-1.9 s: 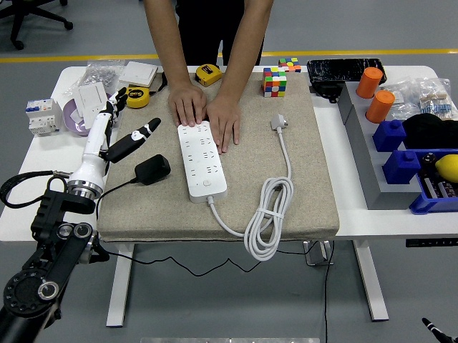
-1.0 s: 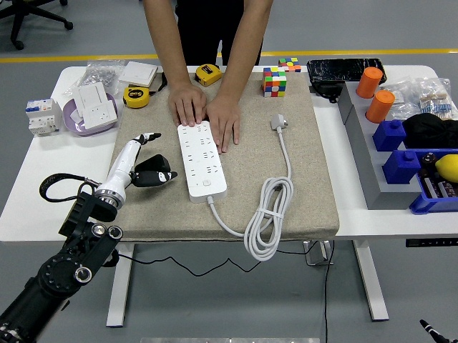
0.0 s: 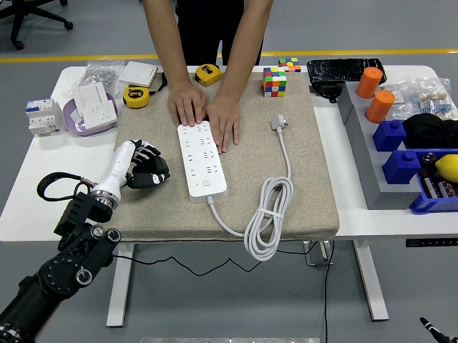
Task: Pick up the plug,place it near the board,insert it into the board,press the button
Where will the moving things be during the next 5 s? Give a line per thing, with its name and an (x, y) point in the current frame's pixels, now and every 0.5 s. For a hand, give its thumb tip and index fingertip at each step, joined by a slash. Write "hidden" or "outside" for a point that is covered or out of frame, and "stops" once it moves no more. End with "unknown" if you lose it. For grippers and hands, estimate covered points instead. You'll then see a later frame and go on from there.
black power adapter plug: (151, 170) (157, 166) (177, 157) (175, 159) (175, 160) (175, 160) (175, 160) (175, 160) (175, 158) (177, 156) (180, 154)
left robot hand: (169, 176)/(159, 154) (174, 171)/(166, 149) (198, 152)/(193, 131) (194, 141)/(192, 127) (195, 137)/(192, 124) (196, 140)/(183, 124) (188, 136)/(177, 124) (191, 146)/(181, 136) (197, 152)/(185, 142) (204, 149)/(192, 139) (217, 152)/(205, 139)
right robot hand: (422, 319)/(455, 339) (424, 319)/(456, 338) (423, 317)/(456, 337) (422, 317)/(455, 336) (423, 317)/(456, 336) (424, 318)/(456, 337) (425, 317)/(457, 337) (428, 319)/(457, 340) (431, 319)/(457, 342) (432, 316)/(457, 339) (433, 314)/(457, 339)

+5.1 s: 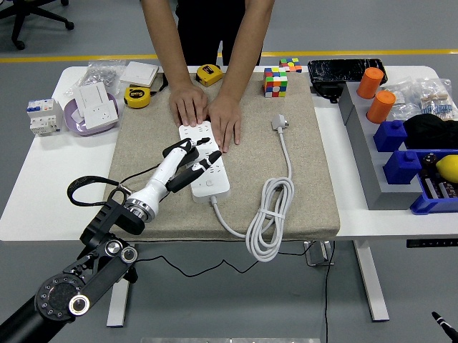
left robot hand: (220, 153)/(208, 139) (223, 155)/(212, 141) (228, 157)/(218, 142) (227, 154)/(207, 125) (213, 174)/(192, 145) (218, 177)/(196, 145) (224, 171)/(203, 141) (246, 176)/(232, 136) (209, 203)/(217, 173) (197, 206)/(208, 181) (198, 203)/(209, 179)

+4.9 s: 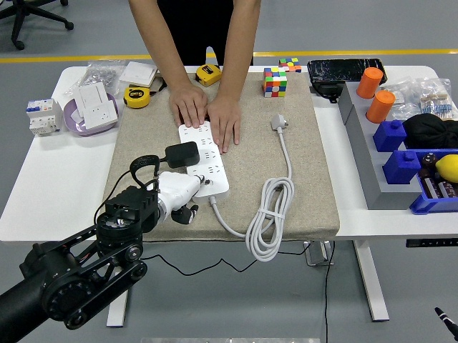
left robot hand: (197, 207)/(208, 182) (201, 184)/(211, 165) (233, 171)/(223, 119) (225, 179)/(208, 126) (207, 194)/(209, 160) (203, 208)/(213, 181) (203, 207)/(213, 182) (201, 207)/(212, 184) (200, 205)/(211, 182) (198, 204)/(208, 181) (198, 205)/(208, 180)

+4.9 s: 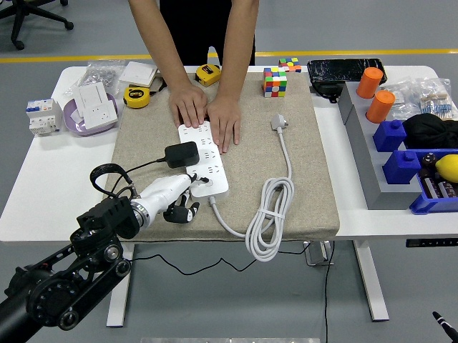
left robot hand: (198, 204)/(208, 180) (198, 209)/(209, 182) (194, 177)/(206, 143) (181, 154)/(169, 121) (163, 135)/(149, 110) (156, 125)/(142, 104) (199, 148)/(182, 111) (205, 159)/(195, 118) (200, 165)/(195, 125) (198, 169)/(191, 136) (197, 168)/(188, 141)
right robot hand: (434, 313)/(457, 339) (435, 314)/(457, 339) (432, 311)/(457, 335) (429, 314)/(457, 336) (426, 313)/(457, 334) (426, 316)/(457, 337) (428, 313)/(457, 334) (428, 312)/(457, 334) stops

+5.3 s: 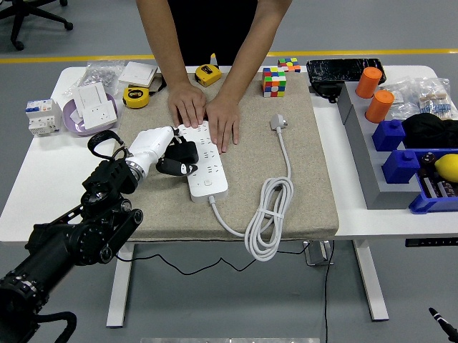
left robot hand: (197, 168)/(185, 141) (194, 166)/(180, 141) (195, 165)/(179, 141) (198, 164)/(184, 142) (195, 165)/(179, 144) (192, 166)/(177, 146) (193, 165)/(177, 146) (195, 164)/(179, 145) (199, 163)/(182, 136) (204, 159)/(184, 116) (186, 109)/(162, 78)
human hand on the left: (203, 116)/(200, 123) (203, 116)/(200, 123) (204, 116)/(200, 123) (204, 116)/(200, 124) (198, 116)/(190, 129) stops
human hand on the right: (205, 118)/(214, 143) (205, 118)/(214, 143) (205, 118)/(214, 143) (206, 118)/(214, 143) (195, 121)/(213, 143) stops

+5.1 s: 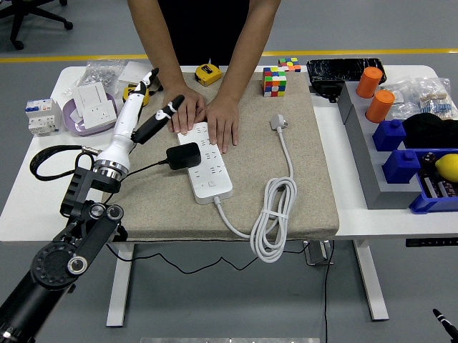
left robot hand: (182, 97)/(157, 70) (39, 69)/(59, 61) (26, 76)/(53, 71) (34, 78)/(59, 74) (40, 80)/(63, 76) (51, 79)/(70, 76) (150, 105)/(145, 84) (205, 142)/(190, 108) (196, 169)/(187, 135) (201, 164)/(188, 142) (201, 162)/(188, 142)
human hand on the left: (197, 116)/(190, 129) (197, 117)/(190, 129) (196, 125)/(193, 140) (200, 142)/(200, 162) (200, 142)/(200, 163) (201, 126)/(201, 139) (203, 115)/(201, 123) stops
human hand on the right: (195, 121)/(213, 144) (195, 121)/(213, 144) (194, 121)/(213, 144) (194, 121)/(213, 144) (194, 121)/(213, 144) (200, 119)/(213, 144) (205, 119)/(213, 144) stops

